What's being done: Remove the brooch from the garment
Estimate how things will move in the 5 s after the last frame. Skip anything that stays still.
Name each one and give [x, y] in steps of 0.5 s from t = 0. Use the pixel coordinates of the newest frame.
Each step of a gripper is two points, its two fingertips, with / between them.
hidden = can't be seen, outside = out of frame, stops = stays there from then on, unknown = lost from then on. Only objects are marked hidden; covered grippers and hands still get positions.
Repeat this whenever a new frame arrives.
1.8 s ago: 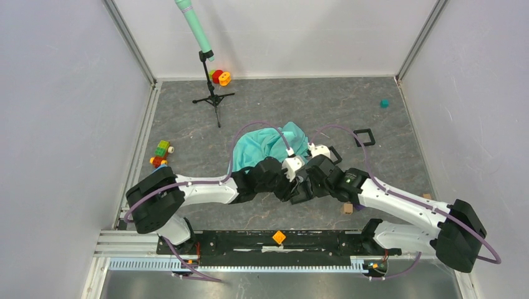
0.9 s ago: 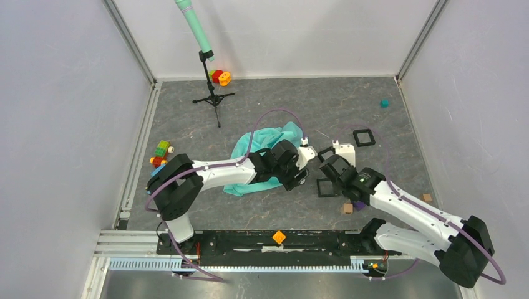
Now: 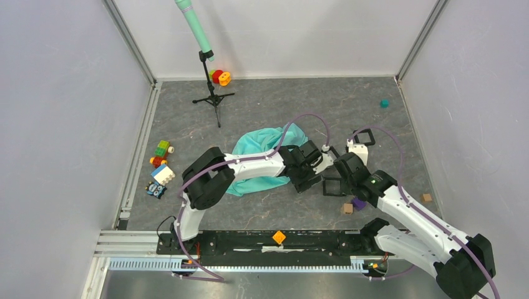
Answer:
teal garment: [265, 159] [265, 159] [265, 159] [264, 159] [265, 159] [265, 163] [264, 165] [258, 160] [253, 155] [257, 154] [258, 153]
round blue and silver brooch: hidden hidden hidden [314, 168] hidden hidden [298, 179] stops
robot's left gripper: [297, 174]/[305, 189] [300, 175]/[305, 184] [296, 177]/[300, 184] [295, 170]/[303, 183] [296, 173]/[302, 183] [296, 175]/[300, 181] [287, 169]/[293, 174] [262, 157]/[270, 162] [263, 163]/[272, 167] [252, 149]/[265, 154] [228, 145]/[250, 146]
robot's right gripper: [347, 185]/[349, 185] [346, 185]/[348, 185] [345, 185]/[347, 185] [344, 185]/[346, 185] [343, 185]/[345, 185] [343, 185]/[345, 185] [342, 186]/[345, 186] [322, 171]/[338, 167] [295, 178]/[312, 169] [290, 176]/[305, 169] [293, 177]/[306, 172]

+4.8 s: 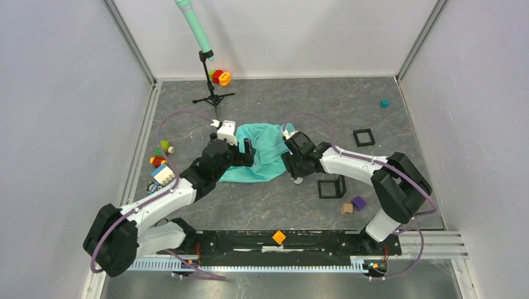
round blue and silver brooch: [298, 179] [298, 179] [298, 179] [296, 173] [293, 164] hidden [309, 145] [311, 147] [313, 149] stops
robot's left gripper: [232, 145]/[254, 149] [226, 142]/[248, 143] [227, 143]/[249, 144] [232, 145]/[253, 147] [236, 147]/[257, 147] [238, 149]/[259, 151] [239, 150]/[259, 151] [240, 150]/[260, 152] [245, 153]/[265, 155] [248, 151]/[265, 149] [242, 148]/[259, 144]
robot's right gripper: [292, 176]/[305, 171] [292, 180]/[305, 175] [293, 180]/[302, 176] [290, 173]/[296, 170] [292, 159]/[305, 155] [300, 141]/[316, 137] [304, 142]/[315, 140] [302, 143]/[313, 141] [308, 150]/[321, 147] [310, 152]/[323, 149] [311, 147]/[326, 144]

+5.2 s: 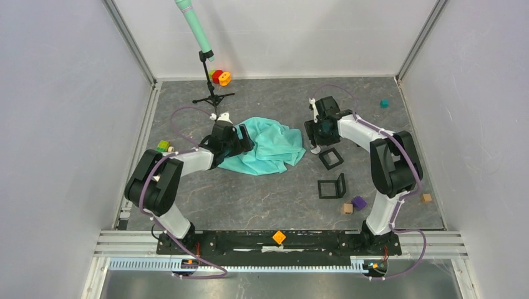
round blue and silver brooch: [316, 149] [316, 149] [316, 149] hidden [316, 150] [314, 150] [305, 160] [303, 163] hidden hidden [304, 158]
robot's left gripper: [235, 149]/[252, 144] [234, 154]/[252, 149] [234, 153]/[252, 148] [236, 154]/[254, 149] [238, 153]/[255, 149] [238, 153]/[255, 149] [238, 153]/[255, 149] [239, 154]/[256, 151] [257, 155]/[270, 156] stops
robot's right gripper: [313, 147]/[327, 144] [310, 150]/[324, 146] [311, 149]/[320, 146] [299, 156]/[311, 152] [309, 151]/[325, 146] [311, 150]/[319, 147] [294, 156]/[301, 155] [295, 152]/[305, 151] [300, 165]/[306, 166] [300, 162]/[306, 162] [307, 158]/[313, 159]

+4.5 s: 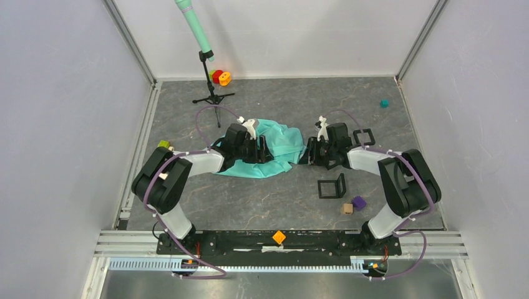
round blue and silver brooch: hidden [304, 158] [295, 161] hidden [297, 160] [300, 159] hidden hidden hidden [279, 158] [277, 157]
robot's left gripper: [261, 157]/[273, 158] [261, 157]/[273, 158] [262, 156]/[274, 157] [266, 155]/[277, 156] [266, 155]/[277, 156] [266, 155]/[277, 156] [267, 156]/[278, 156] [262, 158]/[274, 161] [264, 156]/[281, 167] [269, 155]/[281, 165] [276, 159]/[276, 159]
robot's right gripper: [300, 162]/[306, 162] [307, 158]/[313, 159] [295, 158]/[299, 158] [289, 162]/[295, 163] [291, 156]/[302, 157] [290, 154]/[303, 153] [297, 162]/[298, 161] [293, 156]/[293, 156] [285, 154]/[285, 154] [281, 158]/[281, 158] [280, 155]/[287, 158]

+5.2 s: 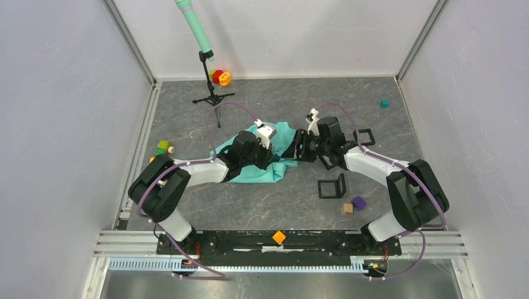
teal garment: [258, 153] [264, 156] [266, 160] stops
round blue and silver brooch: [277, 157] [279, 160] [283, 161] [285, 158] [284, 155] [284, 158] [284, 162] [282, 162] [280, 164] [276, 171] [272, 173]
robot's left gripper: [275, 158]/[275, 158] [278, 162]/[279, 162] [280, 163]/[281, 163] [283, 160]/[283, 160] [281, 158]/[281, 158] [282, 157]/[283, 157] [282, 158]/[283, 159] [268, 152]/[277, 159] [266, 160]/[277, 178] [270, 159]/[277, 182] [271, 162]/[277, 184]
robot's right gripper: [282, 156]/[291, 158] [281, 160]/[288, 159] [283, 155]/[293, 153] [287, 151]/[294, 150] [295, 144]/[301, 142] [285, 153]/[289, 151] [285, 156]/[285, 156] [285, 157]/[285, 157] [283, 158]/[283, 158] [279, 170]/[279, 170] [273, 171]/[273, 171]

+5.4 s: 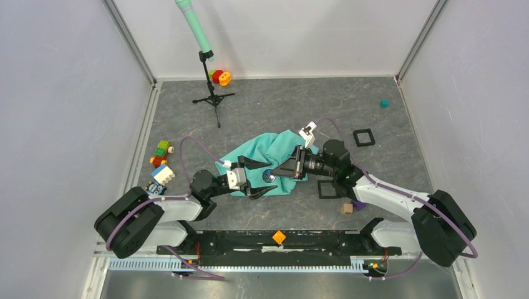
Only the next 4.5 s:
teal garment: [266, 163] [266, 163] [266, 162] [267, 162] [267, 162] [267, 162] [267, 158] [266, 153] stops
round blue and silver brooch: [269, 175] [268, 175] [281, 178] [303, 182] [310, 191] [306, 191] [278, 179] [280, 173] [284, 181] [287, 189]
black hinged display box: [331, 188] [331, 188] [331, 188] [331, 188] [331, 188] [330, 188] [317, 191] [304, 191] [296, 194] [293, 195]
robot's left gripper: [272, 164]/[277, 184] [273, 168]/[276, 180] [277, 169]/[279, 181] [311, 178]/[311, 190] [314, 186]/[314, 197] [311, 188]/[312, 199] [279, 174]/[283, 182] [283, 150]/[289, 157] [291, 181]/[294, 192] [290, 185]/[293, 196]
robot's right gripper: [271, 172]/[271, 172] [270, 173]/[270, 173] [282, 161]/[289, 160] [329, 164]/[352, 163] [337, 182]/[351, 181] [342, 184]/[344, 184] [328, 187]/[329, 187] [312, 185]/[314, 184] [306, 188]/[307, 187] [303, 189]/[304, 189]

